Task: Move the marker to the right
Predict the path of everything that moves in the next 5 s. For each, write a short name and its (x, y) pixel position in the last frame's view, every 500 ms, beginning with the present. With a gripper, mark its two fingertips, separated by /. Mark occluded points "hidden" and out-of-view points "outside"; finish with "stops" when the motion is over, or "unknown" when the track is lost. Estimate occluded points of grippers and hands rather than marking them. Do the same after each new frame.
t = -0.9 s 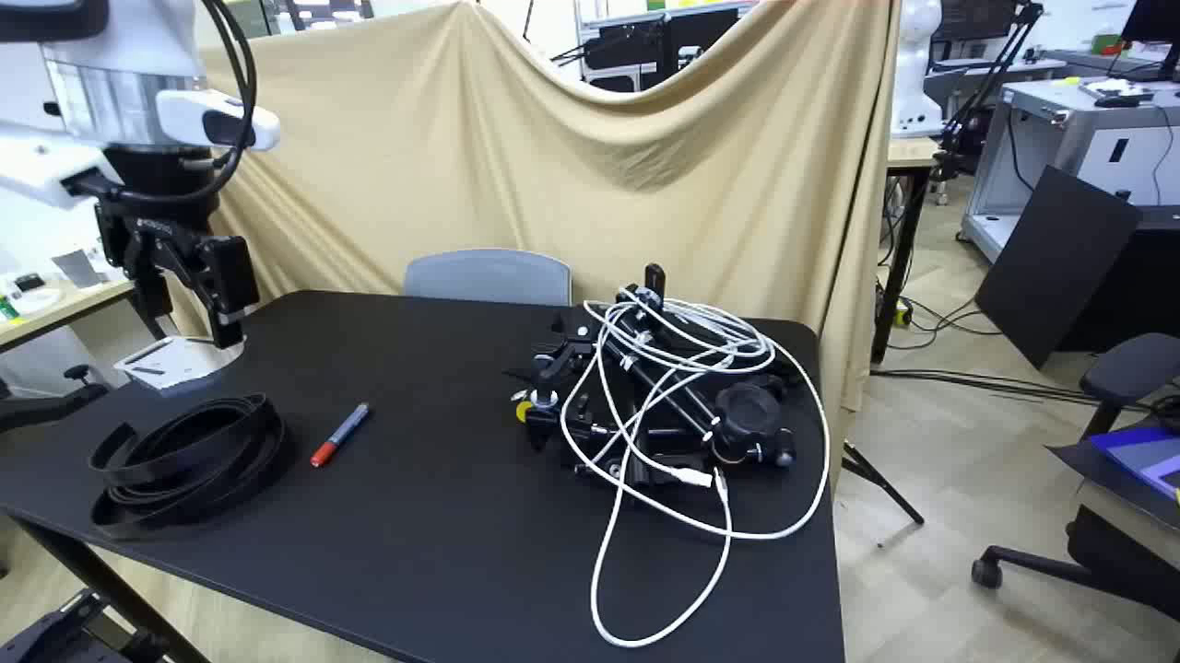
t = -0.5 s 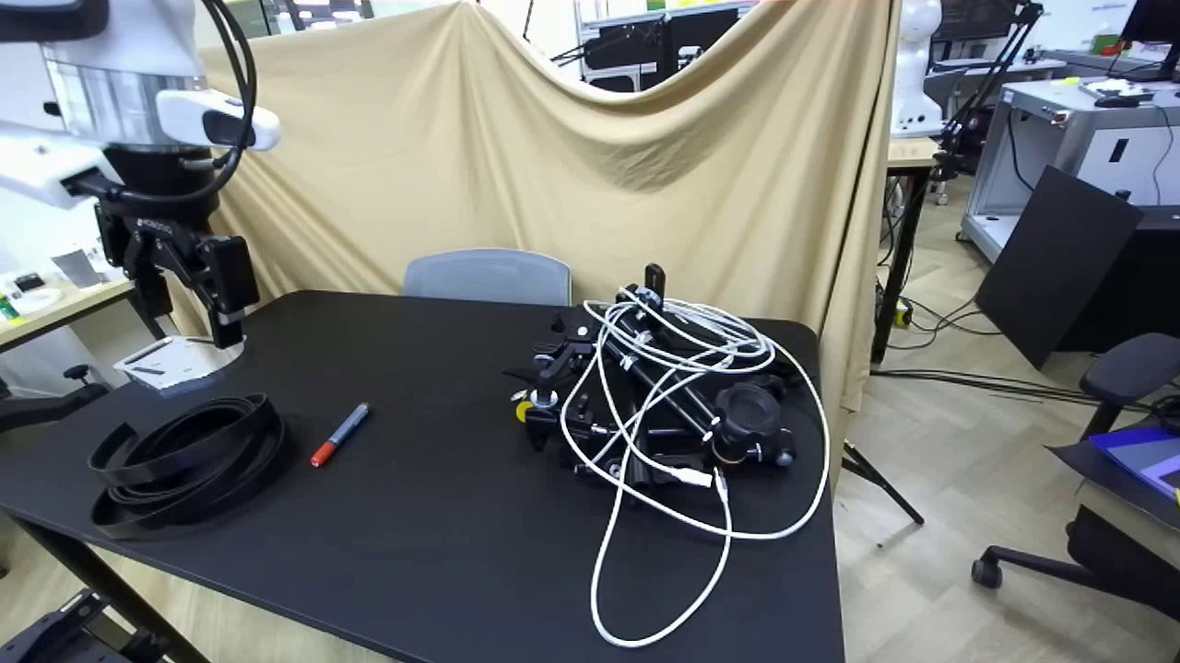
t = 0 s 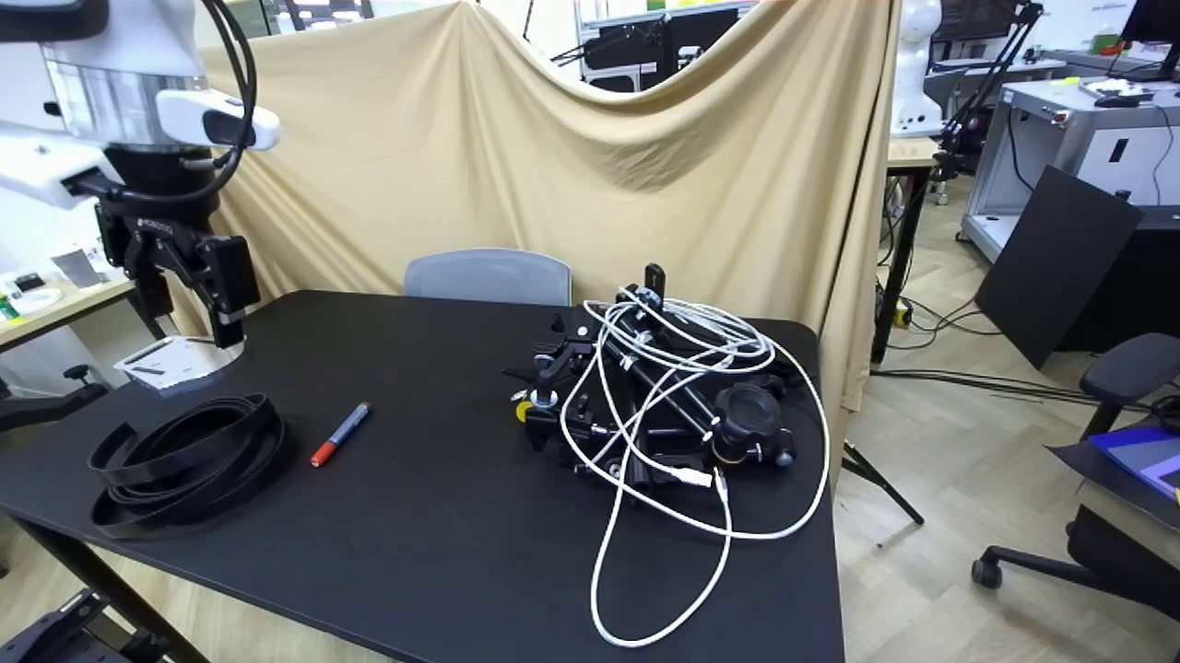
gray marker with red cap: (339, 435) (339, 435) (339, 435) (339, 435) (339, 435) (339, 435) (338, 435) (338, 435) (335, 435) (326, 434) (314, 436)
black robot gripper: (159, 315)/(229, 346) (215, 330)/(286, 344) (243, 358)/(307, 367) (267, 387)/(327, 391) (294, 393)/(351, 397) (315, 399)/(366, 402) (325, 408)/(362, 411) (336, 417)/(359, 419) (342, 418)/(353, 424) (335, 418)/(346, 424) (326, 419)/(339, 427)

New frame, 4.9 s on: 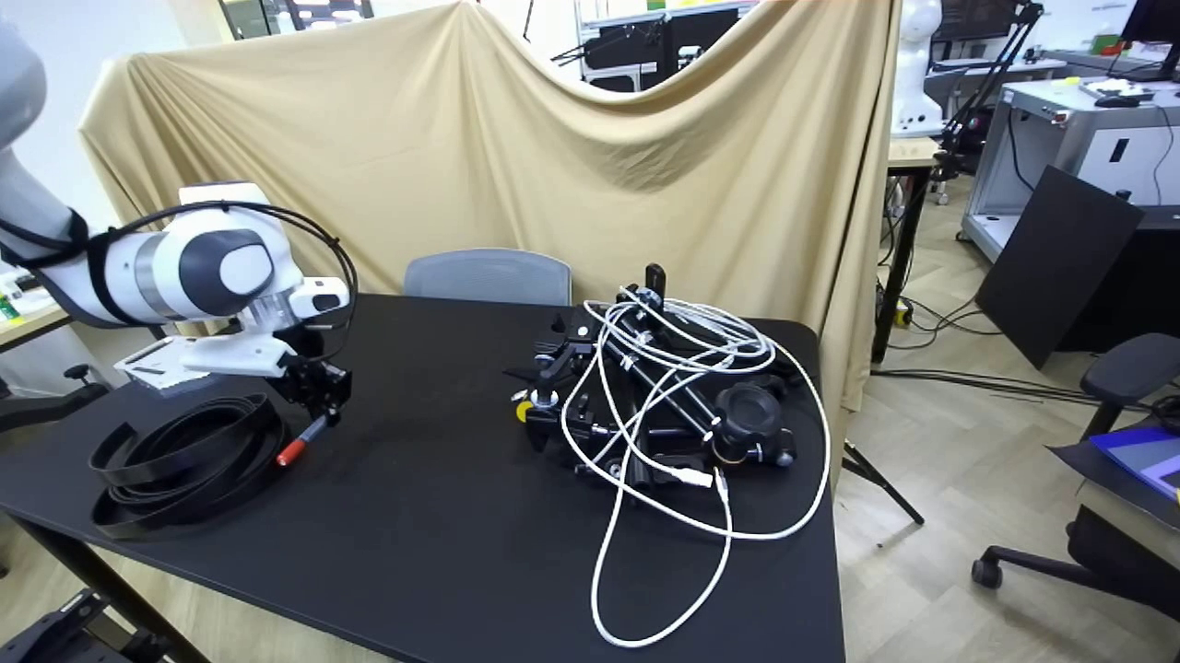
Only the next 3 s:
gray marker with red cap: (310, 433) (325, 447) (341, 460) (390, 474) (411, 479) (426, 488) (431, 492)
black robot gripper: (321, 416)/(334, 424) (340, 428)/(353, 436) (360, 440)/(372, 449) (407, 453)/(420, 464) (428, 459)/(441, 470) (436, 465)/(452, 477) (424, 455)/(463, 479)

